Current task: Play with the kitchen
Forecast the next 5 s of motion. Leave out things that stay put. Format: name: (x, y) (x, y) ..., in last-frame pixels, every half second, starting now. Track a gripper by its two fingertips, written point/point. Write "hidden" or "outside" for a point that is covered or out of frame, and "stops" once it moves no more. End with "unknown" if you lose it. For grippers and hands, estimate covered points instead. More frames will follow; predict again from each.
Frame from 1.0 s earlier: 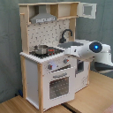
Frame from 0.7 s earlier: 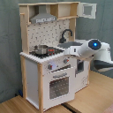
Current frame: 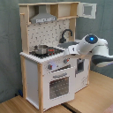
white oven door with window: (59, 88) (59, 88) (59, 88) (59, 88) (59, 88) (59, 88) (59, 88) (59, 88) (59, 88) (60, 88) (61, 90)
gripper: (69, 58)/(79, 59) (69, 60)/(78, 59) (68, 60)/(78, 59) (68, 61)/(77, 59) (69, 63)/(77, 60) (72, 62)/(72, 62) (71, 64)/(71, 64) (70, 65)/(70, 65) (70, 67)/(70, 67) (68, 69)/(68, 69) (70, 73)/(70, 73)

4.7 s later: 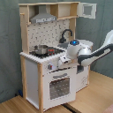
white oven door with window: (60, 88) (62, 90) (63, 92) (63, 93) (63, 95) (63, 96) (62, 98) stops
gripper: (68, 69)/(68, 69) (70, 74)/(70, 74) (71, 75)/(71, 75) (73, 78)/(73, 78) (74, 81)/(74, 81) (76, 84)/(76, 84) (75, 85)/(75, 85) (69, 83)/(80, 86) (69, 79)/(80, 82) (71, 75)/(81, 78) (73, 71)/(83, 75)

